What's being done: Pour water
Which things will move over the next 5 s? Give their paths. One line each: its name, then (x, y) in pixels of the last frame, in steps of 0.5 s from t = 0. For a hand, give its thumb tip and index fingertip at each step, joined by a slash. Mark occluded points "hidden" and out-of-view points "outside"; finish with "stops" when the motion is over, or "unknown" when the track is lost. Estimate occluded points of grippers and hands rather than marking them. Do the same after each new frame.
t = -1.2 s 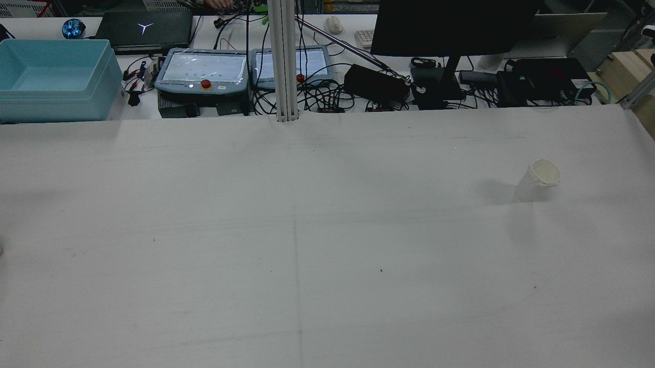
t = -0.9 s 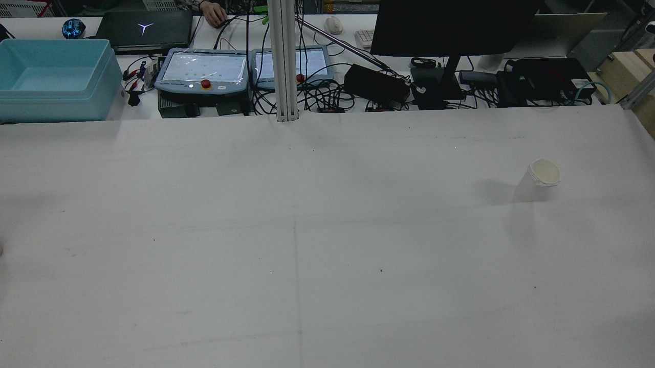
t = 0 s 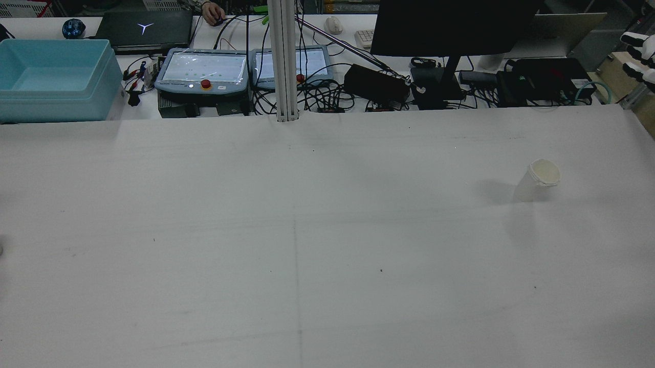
left robot hand: outside outside outside outside (0, 230)/(8, 199) (0, 230)/(7, 199) (0, 230)/(6, 201) (0, 229)/(6, 201) (0, 225)/(12, 190) (0, 220)/(15, 181) (0, 219)/(10, 179)
right robot hand: (624, 67)/(621, 38) (612, 94)/(595, 57) (587, 108)/(571, 70) (579, 116)/(564, 74) (581, 117)/(564, 74) (583, 117)/(565, 74) (587, 116)/(569, 73) (595, 117)/(576, 74) (616, 137)/(594, 93) (620, 190)/(599, 151) (597, 194)/(581, 153)

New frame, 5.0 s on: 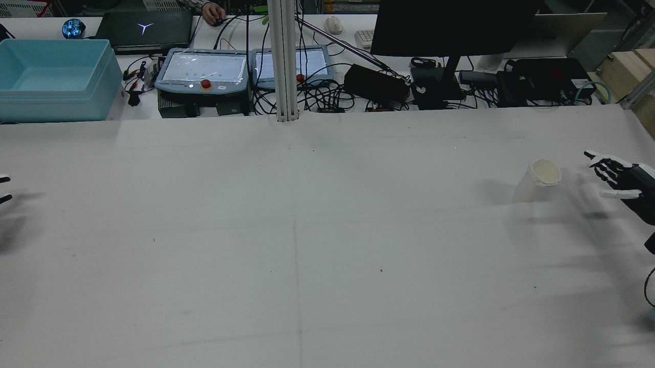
white paper cup: (537, 180) (537, 180) (531, 176) (520, 172) (525, 124) (531, 73) (532, 26) (444, 50) (359, 75) (320, 123) (330, 125)
beige paper cup: hidden hidden hidden hidden hidden hidden (99, 210) (196, 227) (285, 239) (279, 213) (272, 206)
left robot hand: (0, 219)/(10, 179) outside outside outside outside outside (120, 231)/(144, 193) (214, 249)/(235, 214) (301, 263)/(319, 230) (296, 237)/(312, 203) (290, 228)/(307, 196)
right robot hand: (601, 194)/(584, 153) (563, 191)/(553, 154) (533, 185)/(525, 153) (511, 178)/(505, 153) (514, 134)/(509, 105) (519, 86)/(515, 52) (518, 42)/(515, 4) (440, 69)/(432, 17) (365, 97)/(352, 33) (321, 144)/(307, 87) (329, 146)/(316, 90)

